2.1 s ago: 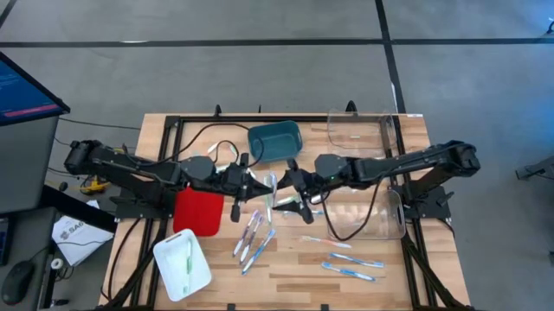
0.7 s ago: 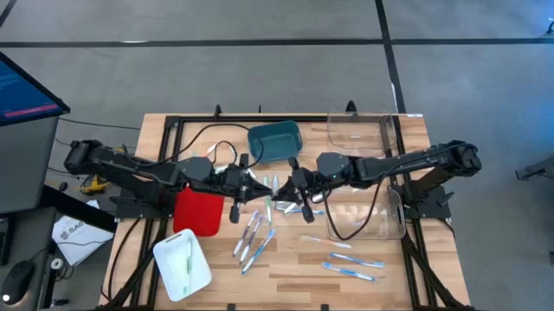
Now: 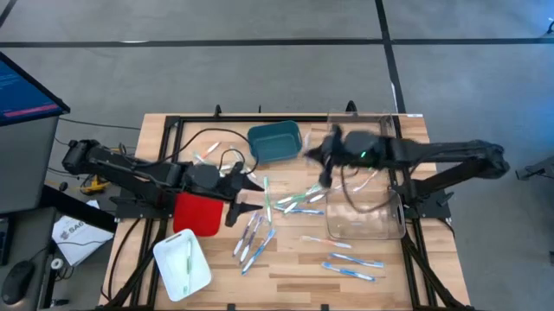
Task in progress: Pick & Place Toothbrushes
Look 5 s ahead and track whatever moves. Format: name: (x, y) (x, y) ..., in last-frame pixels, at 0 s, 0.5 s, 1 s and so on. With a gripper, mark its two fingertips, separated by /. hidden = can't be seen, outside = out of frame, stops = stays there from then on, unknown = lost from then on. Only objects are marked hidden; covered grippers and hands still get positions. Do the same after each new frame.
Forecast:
purple and white toothbrush: (306, 148) (327, 130) (348, 113) (361, 128) (368, 136) (364, 137) (360, 138) stops
robot's left gripper: (264, 192)/(263, 208) (262, 201)/(260, 216) (261, 208)/(258, 221) stops
robot's right gripper: (305, 151)/(305, 150) (341, 109)/(341, 109) (349, 121)/(349, 120) (360, 130)/(360, 129) (365, 137)/(365, 137) (366, 137)/(367, 135) (364, 135)/(365, 130) (350, 114)/(354, 107) (327, 131)/(328, 124) (315, 161)/(314, 154) (303, 197)/(302, 188)

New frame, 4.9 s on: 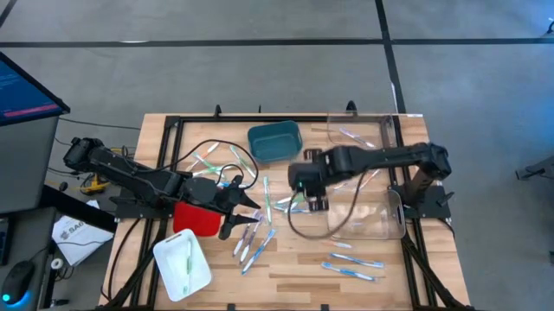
robot's left gripper: (261, 208)/(259, 220) (261, 209)/(259, 220) (262, 208)/(260, 220) (259, 188)/(261, 199) (245, 169)/(250, 177) (282, 210)/(281, 221) (303, 240)/(299, 251) (307, 240)/(303, 250) (310, 234)/(307, 244) (314, 237)/(310, 248) (318, 240)/(318, 241)
robot's right gripper: (306, 189)/(306, 180) (300, 217)/(298, 208) (291, 204)/(290, 194) (296, 195)/(295, 184) (299, 198)/(297, 188) (303, 208)/(300, 197) (305, 214)/(302, 203) (307, 218)/(303, 207) stops

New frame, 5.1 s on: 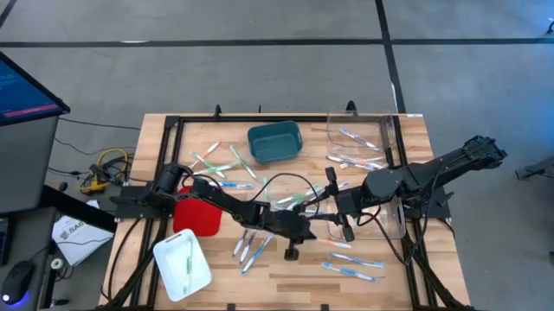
orange and white toothbrush: (326, 242) (326, 242) (320, 250) (315, 256) (315, 256) (315, 256) hidden hidden hidden hidden hidden
robot's left gripper: (316, 236)/(316, 236) (312, 233)/(312, 233) (303, 249)/(303, 249) (304, 230)/(304, 230) (269, 213)/(269, 213) (256, 212)/(256, 212) (248, 212)/(247, 212) (238, 219)/(238, 220) (229, 223)/(228, 224) stops
robot's right gripper: (307, 219)/(304, 208) (307, 218)/(304, 208) (307, 219)/(304, 208) (307, 219)/(304, 209) (310, 240)/(307, 231) (316, 263)/(313, 255) (314, 255)/(309, 245) (308, 267)/(302, 253) (309, 269)/(304, 255) (310, 265)/(306, 251) (310, 262)/(307, 248)

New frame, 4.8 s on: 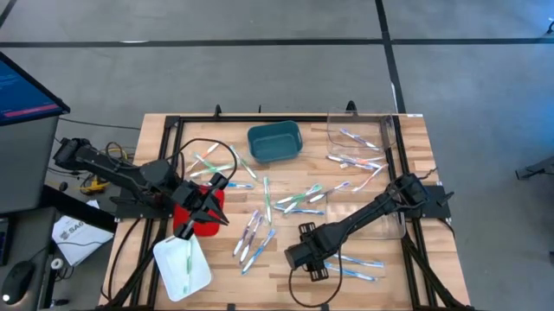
robot's right gripper: (310, 263)/(307, 249) (310, 258)/(308, 251) (302, 249)/(302, 249) (280, 225)/(280, 224) (302, 209)/(302, 209) (333, 191)/(333, 191) (352, 205)/(352, 205) (354, 215)/(354, 215) stops

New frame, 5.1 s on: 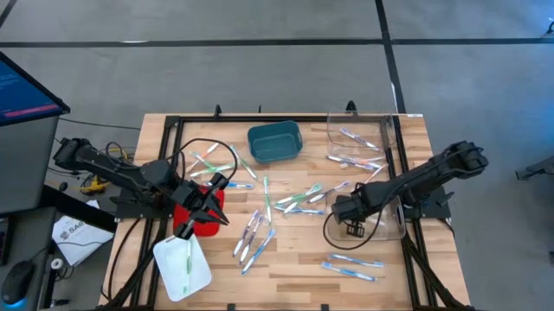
robot's left gripper: (229, 223)/(229, 224) (229, 223)/(228, 224) (229, 223)/(228, 224) (229, 223)/(228, 224) (229, 223)/(228, 224) (243, 204)/(242, 205) (257, 170)/(257, 171) (269, 159)/(269, 159) (262, 156)/(262, 157) (258, 180)/(258, 180) (266, 192)/(267, 196)
robot's right gripper: (354, 214)/(354, 214) (352, 214)/(354, 206) (345, 207)/(347, 194) (306, 211)/(305, 200) (282, 208)/(279, 195) (278, 202)/(274, 189) (279, 176)/(276, 164) (281, 171)/(278, 160) (286, 171)/(283, 160) (288, 169)/(285, 159) (290, 170)/(288, 159)

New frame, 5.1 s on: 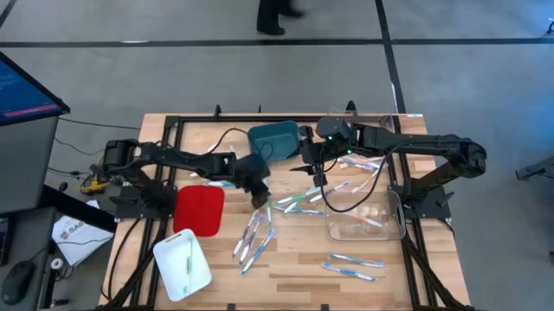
green and white toothbrush: (267, 200) (267, 200) (267, 200) (267, 200) (267, 200) (267, 200) (266, 201) (260, 197) (252, 184) (244, 171) (240, 163)
robot's left gripper: (268, 190)/(270, 195) (276, 190)/(281, 196) (273, 197)/(275, 198) (266, 197)/(266, 197) (271, 181)/(271, 181) (273, 182)/(273, 182) (271, 185)/(271, 185) (262, 189)/(262, 189) (258, 181)/(258, 181) (247, 177)/(247, 177) (241, 189)/(241, 189)
robot's right gripper: (290, 170)/(287, 159) (290, 170)/(288, 159) (291, 169)/(288, 159) (291, 169)/(288, 159) (290, 169)/(287, 158) (289, 168)/(287, 158) (289, 168)/(287, 158) (290, 169)/(288, 158) (289, 170)/(287, 159) (266, 199)/(264, 189) (255, 195)/(257, 186)

